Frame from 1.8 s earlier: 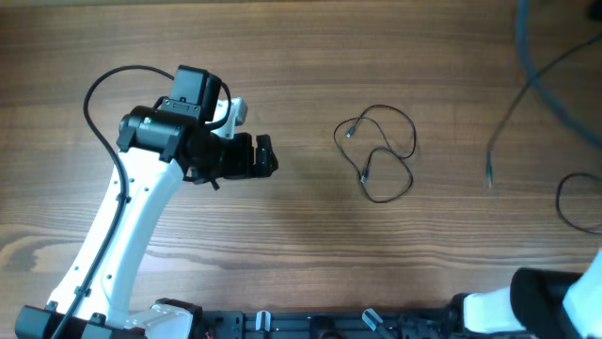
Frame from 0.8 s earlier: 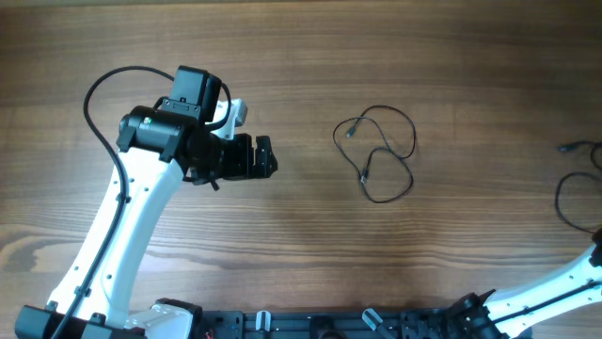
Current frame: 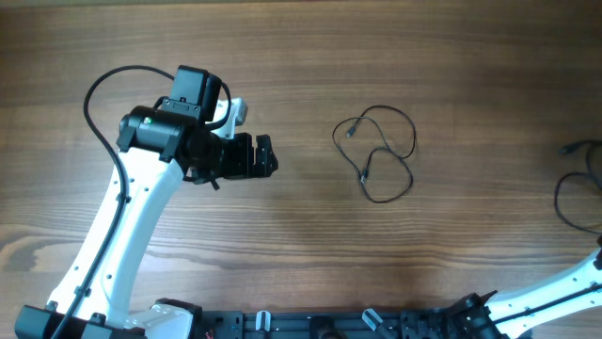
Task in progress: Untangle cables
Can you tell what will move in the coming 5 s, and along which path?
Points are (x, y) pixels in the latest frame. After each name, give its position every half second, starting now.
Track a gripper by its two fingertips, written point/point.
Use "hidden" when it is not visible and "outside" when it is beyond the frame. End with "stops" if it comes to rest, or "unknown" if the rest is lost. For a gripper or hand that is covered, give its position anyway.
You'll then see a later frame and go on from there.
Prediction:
black cable with plug: (589, 155) (585, 160) (585, 160) hidden (581, 160) hidden hidden hidden (592, 121) stops
looped black cable: (579, 202) (579, 202) (579, 202) (579, 202) (571, 200) (528, 187) (519, 185) (524, 185) (557, 182) (581, 184) (578, 185)
robot's right gripper: outside (600, 136)/outside (560, 143)/(582, 183) (549, 137)/(555, 179) (510, 86)/(506, 129) (498, 143)/(498, 143) (527, 185)/(537, 196) (534, 188)/(544, 202) (592, 176)/(600, 196) outside outside

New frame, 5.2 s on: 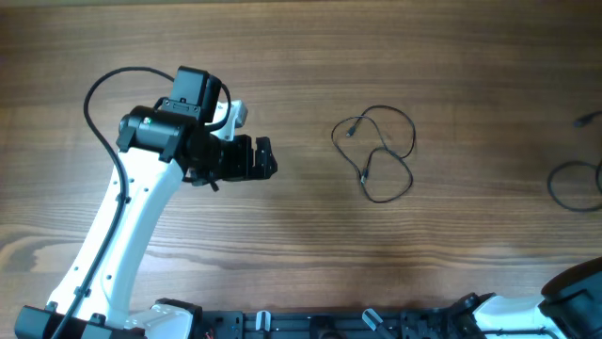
thin black cable: (378, 151) (378, 151) (378, 151) (377, 154) (376, 159) (455, 53) hidden hidden (595, 146) stops
robot's left gripper: (230, 172)/(275, 168) (194, 157)/(237, 137) (180, 172)/(223, 151) (180, 173)/(223, 151) (180, 173)/(223, 151) (180, 173)/(223, 152) (180, 174)/(223, 153) (179, 177)/(223, 156) (179, 177)/(223, 156) (179, 173)/(224, 156) (167, 171)/(216, 159)
robot's right gripper: outside (439, 115)/(476, 133) (385, 148)/(415, 121) (375, 161)/(394, 147) (382, 158)/(383, 158) (500, 21)/(501, 21) outside outside outside (469, 93)/(495, 106) (448, 198)/(501, 173)

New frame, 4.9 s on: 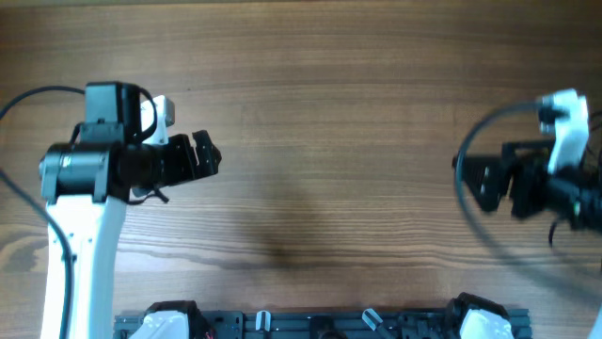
robot's left gripper: (171, 170)/(218, 157) (164, 178)/(215, 170) (160, 183)/(212, 177) (155, 186)/(209, 182) (153, 183)/(208, 178) (148, 185)/(204, 181) (130, 207)/(192, 206) (113, 243)/(180, 243) (110, 273)/(175, 272) (124, 296)/(181, 294) (164, 187)/(212, 191)
robot's right gripper: (456, 160)/(503, 146) outside/(484, 309) outside (499, 263)/(582, 257) (456, 167)/(515, 159) (440, 172)/(487, 172) stops

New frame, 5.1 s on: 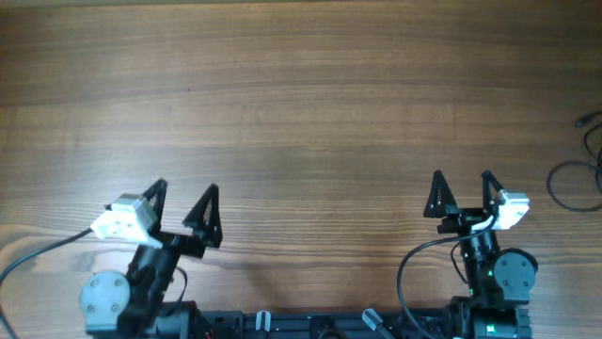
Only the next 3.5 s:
robot's left gripper: (165, 177)/(213, 182) (146, 170)/(194, 169) (148, 181)/(193, 172) (155, 182)/(203, 178) stops

